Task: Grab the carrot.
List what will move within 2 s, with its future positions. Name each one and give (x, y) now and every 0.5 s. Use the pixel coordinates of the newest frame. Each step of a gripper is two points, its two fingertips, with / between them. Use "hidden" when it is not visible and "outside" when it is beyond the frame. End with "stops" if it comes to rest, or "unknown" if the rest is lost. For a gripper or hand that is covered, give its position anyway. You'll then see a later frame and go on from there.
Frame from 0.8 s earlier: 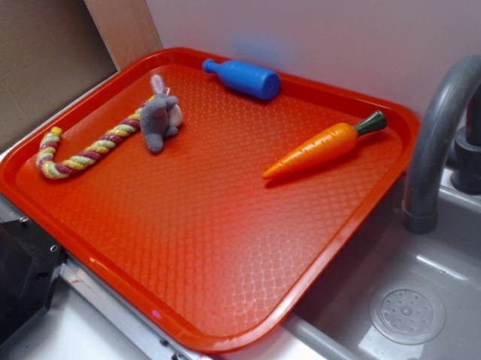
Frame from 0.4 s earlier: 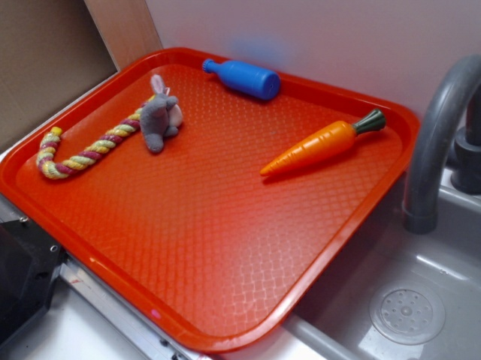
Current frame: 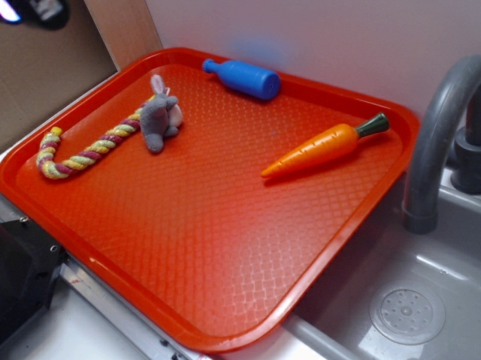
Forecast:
black robot gripper: (55, 23)/(1, 9) (221, 68)/(159, 48) (311, 128)/(251, 97) (335, 167)/(282, 130) (327, 181)/(284, 144)

